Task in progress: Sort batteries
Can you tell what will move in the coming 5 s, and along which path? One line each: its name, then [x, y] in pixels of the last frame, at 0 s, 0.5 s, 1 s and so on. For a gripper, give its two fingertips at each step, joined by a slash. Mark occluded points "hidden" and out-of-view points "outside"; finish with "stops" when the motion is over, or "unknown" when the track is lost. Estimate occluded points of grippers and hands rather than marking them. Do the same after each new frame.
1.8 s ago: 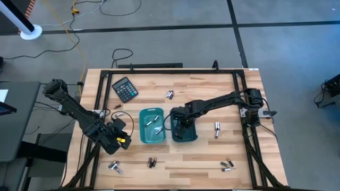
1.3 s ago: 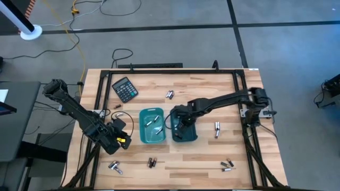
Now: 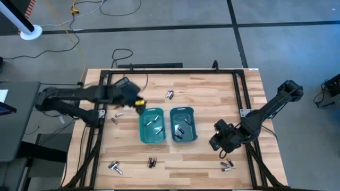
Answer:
black and copper battery: [172, 95] [172, 95] [172, 95] hidden hidden [181, 99] [185, 101] [190, 103] [195, 105] [199, 106] [202, 108]
silver battery: [170, 94] [170, 94] hidden hidden hidden [179, 98] [183, 99] [188, 101] [193, 103] [197, 105] [200, 105]
robot's left gripper: [144, 98]/[148, 101] [162, 83]/[164, 86] [166, 89]/[168, 92] [167, 89]/[169, 92] [165, 90]/[167, 93] [167, 88]/[169, 91] [172, 88]/[174, 91] [176, 94]/[179, 96] [175, 90]/[179, 92] [171, 90]/[175, 92] [158, 86]/[162, 90]
robot's right gripper: [211, 139]/[213, 137] [210, 129]/[212, 128] [209, 125]/[211, 124] [208, 122]/[211, 121] [208, 120]/[210, 119] [207, 119]/[210, 119] [208, 119]/[210, 119] [216, 115]/[219, 114] [220, 113]/[222, 112] [216, 113]/[218, 111] [211, 107]/[214, 106]

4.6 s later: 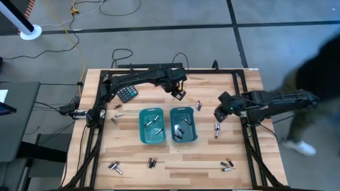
silver battery: [198, 105] [201, 106] hidden hidden hidden hidden hidden hidden hidden [202, 98] hidden
robot's left gripper: [172, 88]/[176, 91] [154, 87]/[157, 90] [141, 92]/[144, 94] [141, 89]/[143, 92] [140, 88]/[143, 91] [140, 88]/[143, 91] [143, 86]/[145, 89] [141, 87]/[144, 90] stops
robot's right gripper: [215, 111]/[217, 110] [211, 107]/[213, 106] [205, 108]/[210, 108] [207, 112]/[213, 112] [210, 113]/[211, 113] [215, 106]/[215, 106] [187, 100]/[187, 100] [180, 120]/[180, 120] [179, 125]/[180, 123] [178, 125]/[181, 123] [179, 119]/[183, 114]

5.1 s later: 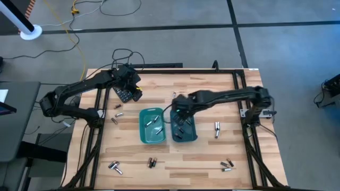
robot's left gripper: [140, 88]/[142, 91] [127, 82]/[129, 86] [116, 100]/[116, 105] [121, 108]/[122, 113] [121, 113]/[121, 117] [120, 114]/[120, 118] [120, 115]/[120, 116] [128, 101]/[128, 102] [154, 109]/[155, 111] [157, 123]/[157, 124] [156, 123]/[157, 127]
robot's right gripper: [181, 114]/[185, 110] [208, 112]/[213, 110] [205, 116]/[209, 114] [205, 119]/[209, 117] [205, 120]/[209, 118] [205, 122]/[209, 120] [205, 122]/[209, 119] [205, 120]/[209, 118] [206, 124]/[209, 121] [207, 129]/[211, 127] [209, 131]/[212, 129]

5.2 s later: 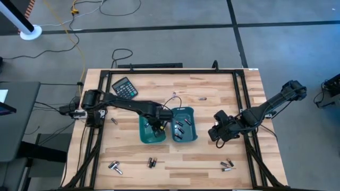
silver battery: hidden [217, 134] hidden hidden hidden hidden hidden hidden hidden hidden [154, 121]
robot's left gripper: [156, 122]/[158, 127] [151, 106]/[153, 111] [142, 118]/[144, 121] [136, 124]/[137, 128] [129, 129]/[129, 134] [128, 134]/[129, 138] [129, 138]/[129, 142] [127, 141]/[127, 146] [127, 142]/[127, 146] [124, 144]/[124, 149] [125, 146]/[125, 150]
robot's right gripper: [209, 131]/[213, 128] [210, 124]/[215, 122] [217, 132]/[222, 133] [215, 135]/[220, 136] [218, 136]/[219, 136] [214, 126]/[214, 126] [163, 119]/[163, 118] [157, 128]/[157, 127] [156, 130]/[159, 128] [154, 125]/[157, 123] [179, 131]/[183, 128]

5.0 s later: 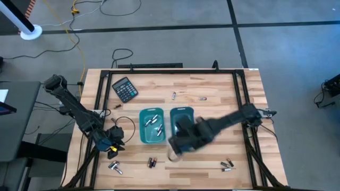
robot's left gripper: [125, 146]/[125, 150] [134, 148]/[134, 153] [128, 153]/[130, 158] [120, 170]/[119, 175] [120, 167]/[118, 172] [125, 166]/[124, 168] [145, 141]/[146, 143] [157, 122]/[157, 123] [156, 124]/[156, 125] [155, 122]/[157, 127] [157, 122]/[158, 127]
robot's right gripper: [179, 131]/[183, 128] [204, 158]/[208, 157] [207, 173]/[211, 171] [206, 175]/[209, 173] [206, 176]/[209, 174] [206, 176]/[209, 174] [204, 179]/[206, 178] [203, 178]/[206, 177] [200, 170]/[203, 169] [214, 163]/[219, 162] [226, 163]/[230, 161]

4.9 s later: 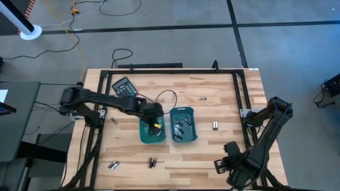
robot's left gripper: [158, 121]/[159, 127] [148, 132]/[148, 139] [145, 138]/[146, 145] [145, 138]/[146, 145] [145, 138]/[146, 145] [144, 138]/[144, 145] [135, 138]/[136, 144] [129, 133]/[129, 139] [128, 130]/[128, 137] [131, 129]/[132, 135] [147, 132]/[149, 138]
robot's right gripper: [225, 161]/[229, 160] [230, 166]/[234, 164] [229, 163]/[232, 161] [230, 160]/[233, 158] [232, 151]/[233, 151] [211, 123]/[211, 123] [183, 120]/[183, 120] [179, 126]/[181, 125] [178, 125]/[181, 122] [196, 124]/[200, 121] [220, 146]/[223, 144]

